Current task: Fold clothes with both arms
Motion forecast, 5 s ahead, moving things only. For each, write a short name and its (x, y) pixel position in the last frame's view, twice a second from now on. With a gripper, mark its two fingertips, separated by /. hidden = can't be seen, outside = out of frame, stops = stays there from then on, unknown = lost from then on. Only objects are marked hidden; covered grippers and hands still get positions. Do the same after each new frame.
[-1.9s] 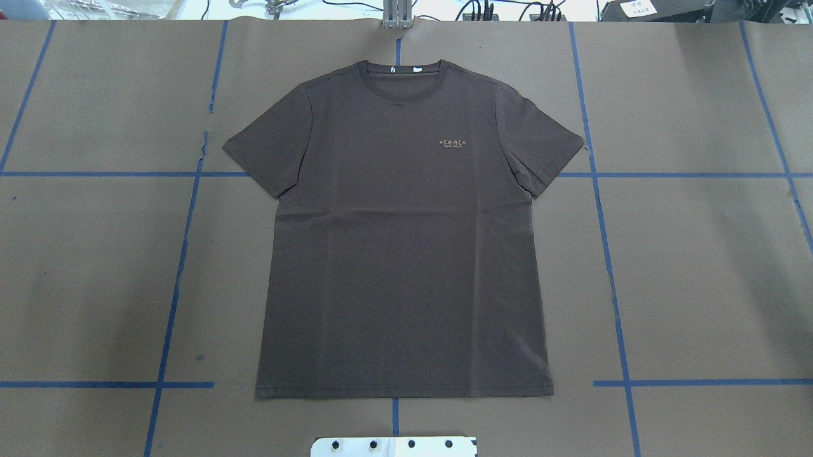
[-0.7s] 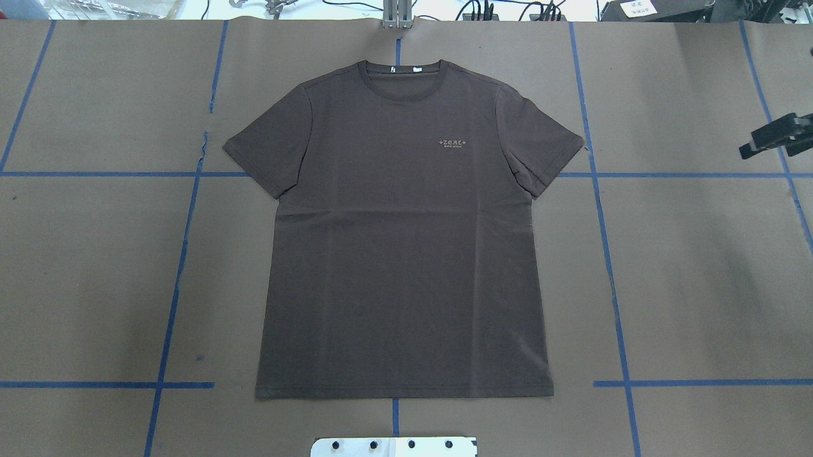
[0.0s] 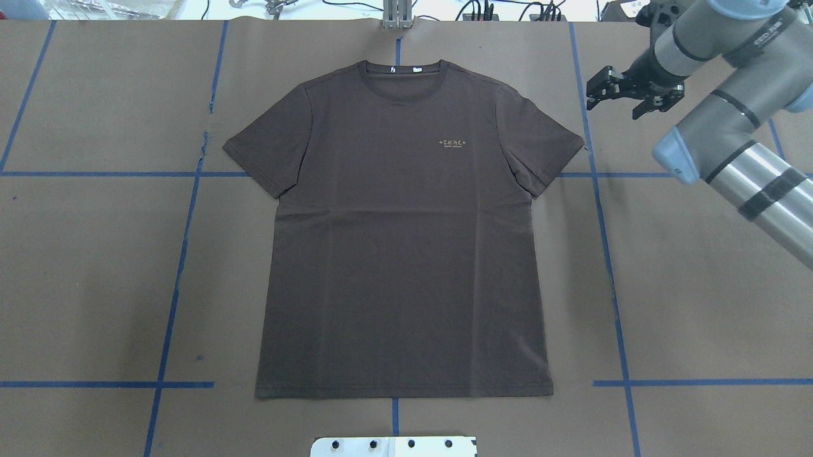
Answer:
robot's left gripper: outside outside outside outside outside outside outside outside (121, 120)/(163, 115) (190, 134)/(226, 130) (211, 146)/(237, 144)
robot's right gripper: (577, 107)/(617, 118) (559, 128)/(594, 139) (567, 137)/(591, 145) (574, 139)/(574, 139) (533, 119)/(534, 119) (493, 115)/(493, 115) (479, 103)/(494, 109) (473, 106)/(514, 125) (500, 127)/(541, 147) (511, 133)/(553, 153) (514, 134)/(556, 155)

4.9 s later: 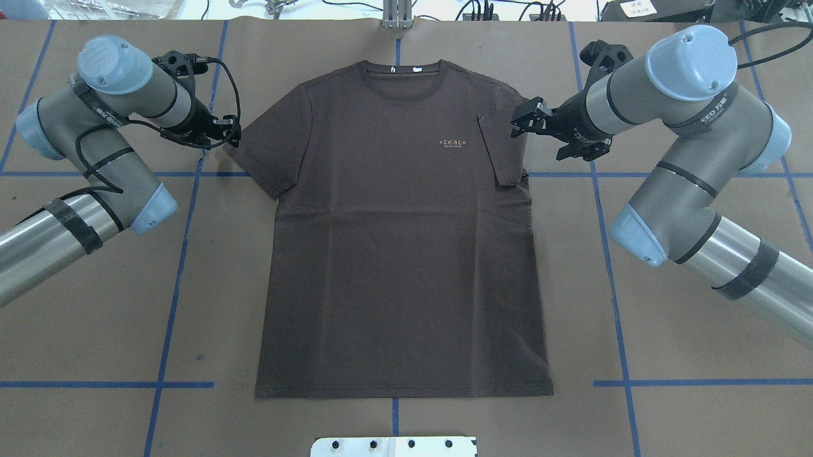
robot's left gripper: (210, 146)/(237, 144) (216, 142)/(238, 141) (228, 141)/(233, 141) (242, 133)/(242, 133) (229, 138)/(240, 136) (218, 143)/(241, 140) (220, 146)/(242, 144) (236, 145)/(240, 145) (265, 134)/(266, 134) (303, 138)/(304, 138) (317, 132)/(318, 132)

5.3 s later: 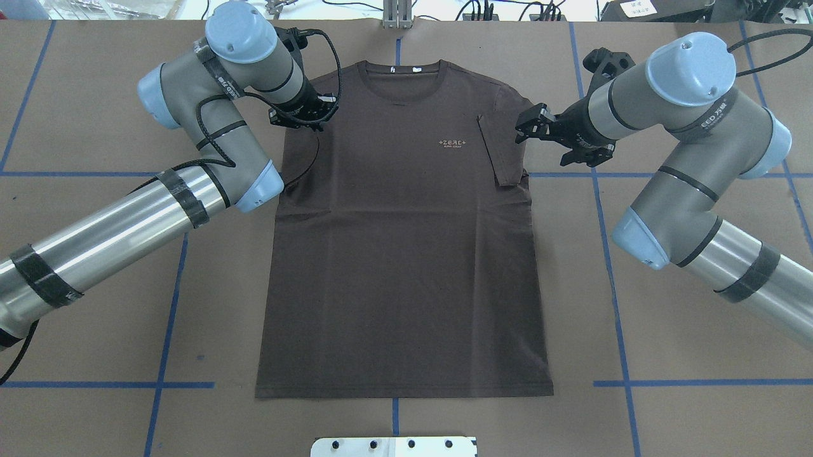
robot's left gripper: (318, 129)/(320, 129) (305, 128)/(332, 122) (277, 145)/(307, 137) (269, 156)/(299, 147) (267, 157)/(299, 147) (267, 158)/(299, 147) (265, 158)/(297, 148) (260, 196)/(293, 183) (248, 320)/(281, 305) (248, 374)/(283, 359) (250, 388)/(282, 376)
robot's right gripper: (518, 140)/(559, 160) (508, 147)/(549, 169) (497, 249)/(539, 272) (519, 349)/(563, 375) (532, 378)/(570, 406) (537, 383)/(565, 403) (548, 392)/(549, 393) (544, 391)/(545, 392) stops

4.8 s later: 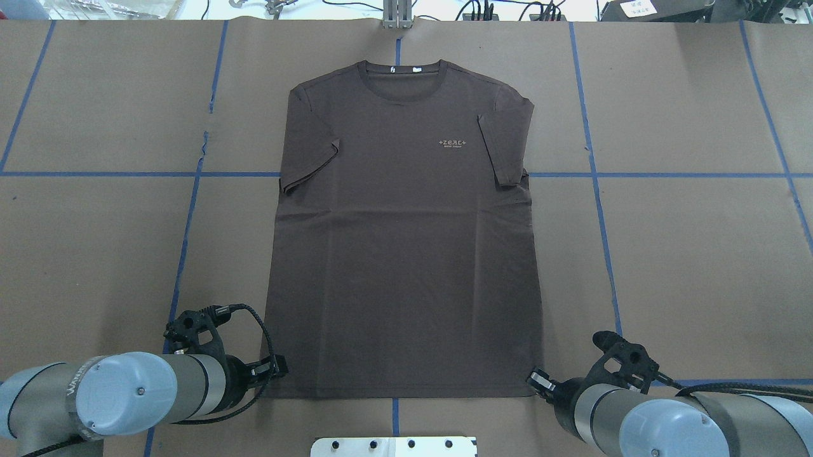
dark brown t-shirt: (404, 234) (404, 234) (404, 234) (404, 234) (404, 234) (403, 223) (403, 212) (398, 192) (397, 182) (397, 178) (397, 175)
robot's left gripper: (248, 383)/(282, 369) (253, 394)/(280, 384) (253, 397)/(278, 388) (266, 392)/(266, 392) (269, 405)/(269, 405) (267, 422)/(268, 422) (279, 277)/(280, 277) (261, 168)/(261, 167) (263, 140)/(263, 140) (268, 127)/(268, 127) (267, 115)/(268, 115)
robot's right gripper: (542, 390)/(542, 390) (542, 387)/(542, 387) (542, 386)/(542, 387) (542, 386)/(543, 386) (548, 390)/(548, 391) (568, 385)/(568, 386) (547, 280)/(547, 280) (523, 170)/(523, 170) (511, 129)/(511, 129) (511, 112)/(511, 112) (517, 106)/(517, 106)

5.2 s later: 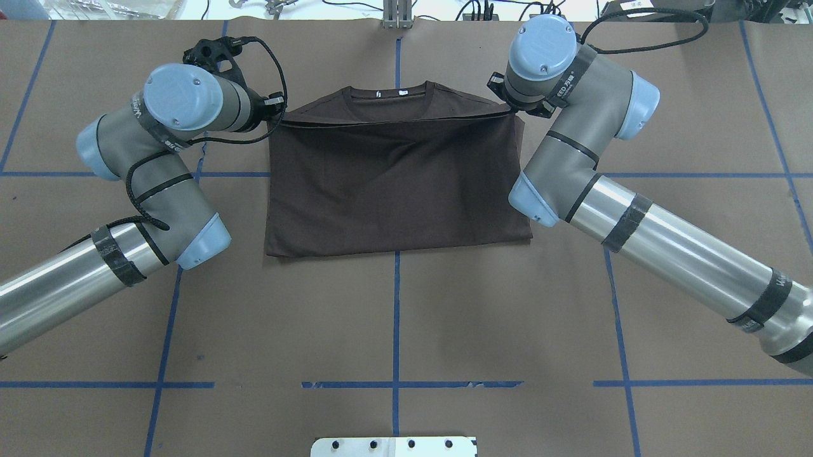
dark brown t-shirt: (398, 174) (398, 174) (398, 174) (398, 174) (398, 174) (398, 174) (398, 174) (395, 174) (424, 226) (444, 272) (461, 315)
robot's left gripper: (266, 115)/(267, 115) (258, 115)/(275, 109) (258, 109)/(275, 103) (253, 120)/(270, 114) (252, 122)/(269, 116) (252, 122)/(269, 116) (252, 121)/(270, 115) (252, 121)/(268, 115) (253, 119)/(269, 113) (260, 122)/(276, 116) (271, 179)/(290, 170)
robot's right gripper: (515, 107)/(516, 107) (500, 97)/(515, 105) (505, 129)/(521, 139) (513, 196)/(529, 210) (517, 220)/(533, 234) (521, 226)/(537, 240) (522, 229)/(535, 240) (523, 236)/(524, 237) (531, 312)/(532, 313) outside (550, 440)/outside

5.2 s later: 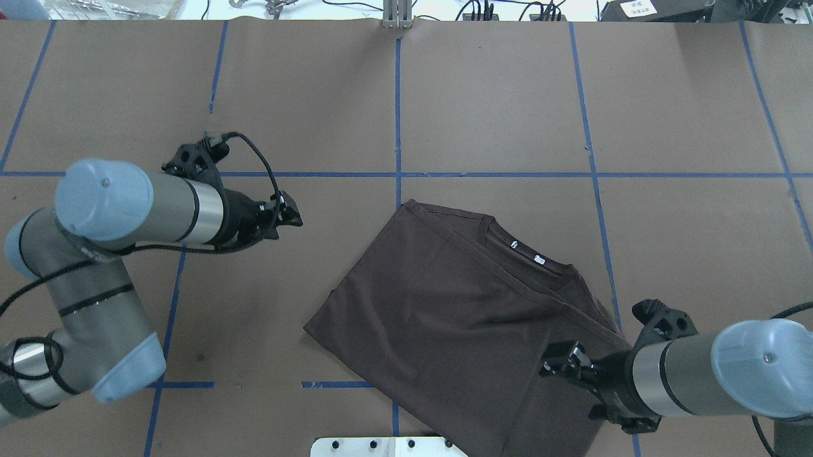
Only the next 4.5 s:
dark brown t-shirt: (467, 333) (467, 333) (467, 333) (467, 333) (467, 333) (456, 324) (420, 292) (389, 242) (377, 222) (377, 222)
robot's left gripper: (278, 227)/(300, 215) (295, 314)/(320, 301) (301, 331)/(326, 319) (307, 334)/(329, 324) (311, 320)/(314, 319) (305, 301)/(306, 300) (287, 193)/(287, 193) (302, 105)/(303, 104) (296, 81)/(304, 78) (275, 99)/(292, 91)
robot's right gripper: (545, 381)/(586, 416) (538, 324)/(579, 363) (539, 319)/(580, 359) (540, 318)/(580, 357) (539, 318)/(580, 357) (537, 317)/(578, 356) (522, 303)/(562, 343) (509, 285)/(547, 326) (489, 271)/(525, 311) (456, 275)/(491, 311)

